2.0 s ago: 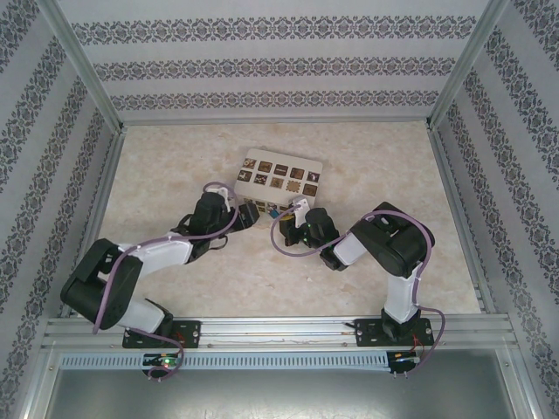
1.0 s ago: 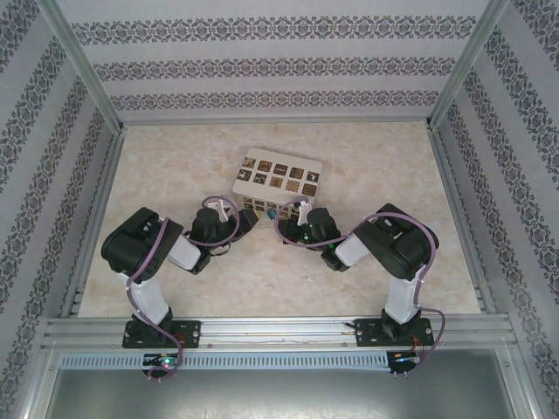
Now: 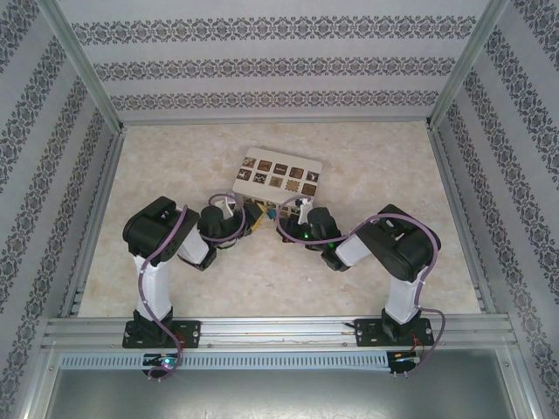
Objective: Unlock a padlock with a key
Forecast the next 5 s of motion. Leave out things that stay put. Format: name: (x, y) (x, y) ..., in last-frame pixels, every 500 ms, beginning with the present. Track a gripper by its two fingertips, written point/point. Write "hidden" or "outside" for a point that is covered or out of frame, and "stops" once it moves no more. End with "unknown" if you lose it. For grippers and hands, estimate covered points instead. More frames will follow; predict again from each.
robot's left gripper: (263, 213)/(266, 206) (266, 211)/(269, 205) (270, 212)/(272, 206) (273, 209)/(275, 205) (274, 205)/(275, 203) (269, 205)/(270, 204) (267, 211)/(268, 210) stops
robot's right gripper: (274, 221)/(274, 221) (273, 221)/(274, 221) (273, 221)/(273, 221) (272, 221)/(272, 221) (274, 221)/(278, 221) (283, 222)/(294, 216) (278, 243)/(288, 226) (275, 234)/(280, 221) (270, 232)/(274, 222) (267, 230)/(270, 223) (266, 228)/(268, 224)

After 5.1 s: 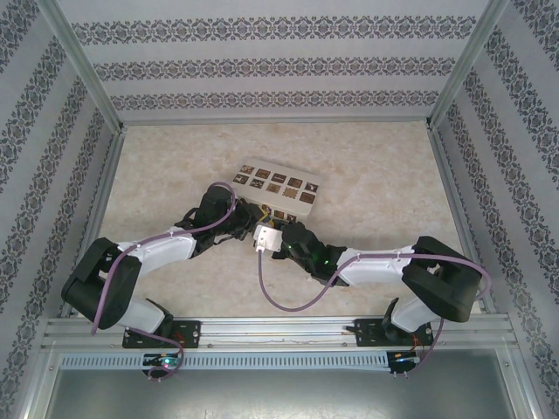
small silver key: hidden hidden hidden hidden hidden hidden (277, 228) (274, 229) (268, 231) (263, 233) (263, 232)
robot's left gripper: (267, 213)/(267, 212) (266, 212)/(267, 211) (268, 215)/(269, 214) (267, 221)/(268, 220) (272, 224)/(275, 220) (265, 218)/(273, 210) (239, 205)/(255, 198) (222, 200)/(241, 190) (227, 189)/(247, 183) (230, 187)/(250, 183) (232, 192)/(248, 188)
robot's right gripper: (266, 228)/(268, 223) (267, 224)/(267, 224) (269, 226)/(269, 226) (268, 231)/(268, 231) (269, 230)/(269, 230) (272, 228)/(272, 228) (276, 227)/(276, 227) (276, 231)/(276, 231) (275, 231)/(276, 231) (273, 230)/(280, 231) (275, 223)/(284, 225)

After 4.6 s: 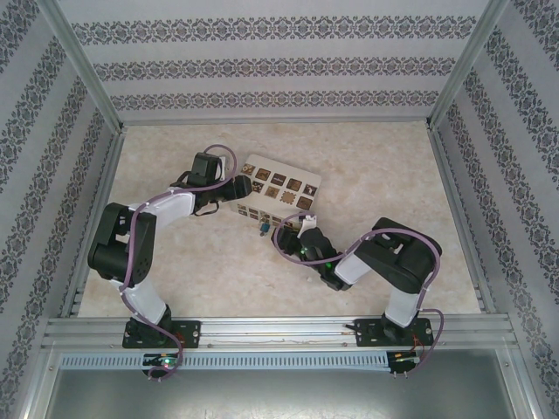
white box with picture squares: (274, 192) (268, 190) (261, 189) stops
small silver key: (262, 234) (263, 231) (263, 228) (264, 226) stops
robot's left gripper: (230, 187)/(250, 183) (231, 194)/(247, 190) (229, 211)/(244, 207) (223, 217)/(239, 212) (225, 192)/(237, 189) (244, 193)/(250, 191) (247, 192)/(253, 191) stops
robot's right gripper: (272, 229)/(281, 230) (277, 220)/(286, 222) (278, 203)/(289, 204) (277, 201)/(288, 200) (280, 208)/(293, 208) (269, 215)/(280, 215) (262, 209)/(271, 209) (260, 209)/(268, 209) (263, 210)/(268, 210) (267, 210)/(268, 210) (270, 210)/(270, 210)

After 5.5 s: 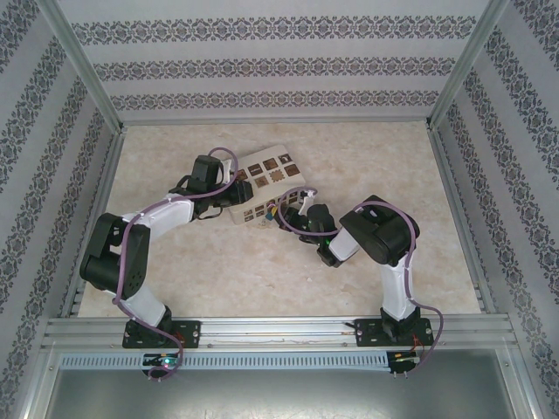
small blue padlock: (269, 215) (271, 210) (273, 206) (279, 204) (285, 205) (289, 207) (291, 210) (290, 213) (293, 218) (298, 233) (299, 252)
small silver key: (264, 222) (266, 217) (269, 213) (275, 210) (281, 211) (285, 212) (287, 216) (288, 219) (291, 226) (298, 242) (299, 262)
robot's left gripper: (250, 191)/(255, 190) (250, 192)/(256, 191) (250, 192)/(256, 191) (250, 193)/(257, 191) (244, 192)/(255, 189) (231, 190)/(247, 189) (205, 182)/(232, 193) (208, 201)/(233, 219) (215, 210)/(238, 229) (214, 208)/(237, 227) (211, 204)/(236, 223)
robot's right gripper: (273, 208)/(273, 208) (275, 203)/(275, 203) (279, 197)/(279, 197) (286, 197)/(286, 197) (291, 196)/(291, 196) (294, 198)/(294, 198) (295, 203)/(295, 203) (294, 205)/(294, 206) (294, 212)/(294, 212) (299, 226)/(300, 226) (298, 247)/(298, 247)

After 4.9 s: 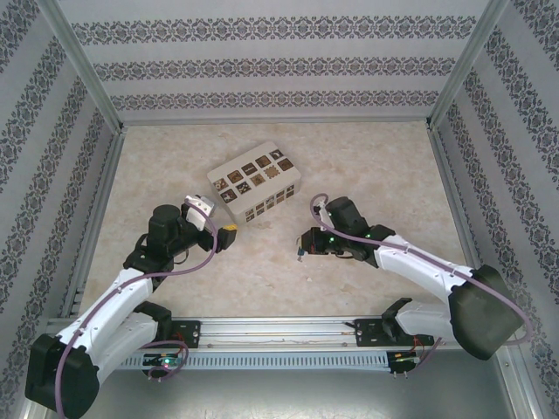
small blue padlock: (300, 249) (294, 266) stops
small silver key: (300, 258) (295, 276) stops
robot's left gripper: (211, 204)/(236, 223) (211, 204)/(236, 223) (211, 204)/(235, 223) (211, 204)/(235, 223) (211, 204)/(235, 223) (211, 204)/(235, 223) (211, 204)/(235, 224) (211, 204)/(235, 224) (210, 204)/(235, 224) (210, 204)/(235, 224) (198, 201)/(227, 215)
robot's right gripper: (300, 243)/(300, 243) (293, 259)/(293, 259) (292, 261)/(292, 261) (290, 261)/(290, 261) (288, 260)/(288, 260) (286, 258)/(291, 258) (294, 247)/(301, 247) (312, 229)/(327, 227) (328, 219)/(355, 216) (351, 203)/(381, 202) (360, 206)/(392, 204)

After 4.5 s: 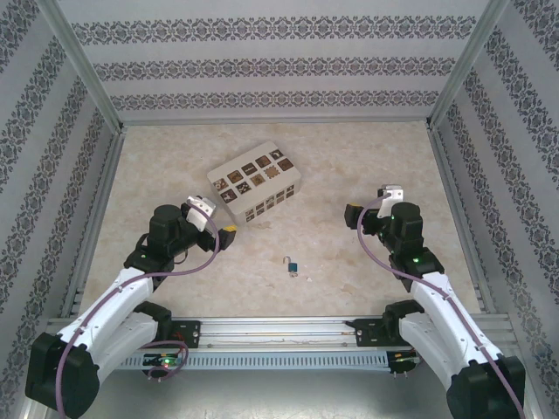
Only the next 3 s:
robot's left gripper: (210, 204)/(235, 224) (198, 201)/(227, 215) (173, 199)/(206, 200) (165, 197)/(198, 195) (164, 194)/(196, 193) (166, 194)/(198, 194) (168, 197)/(200, 197)
robot's right gripper: (351, 204)/(381, 202) (360, 206)/(392, 204) (367, 202)/(399, 202) (369, 195)/(401, 196) (366, 191)/(398, 192) (362, 195)/(393, 194) (362, 187)/(392, 187)

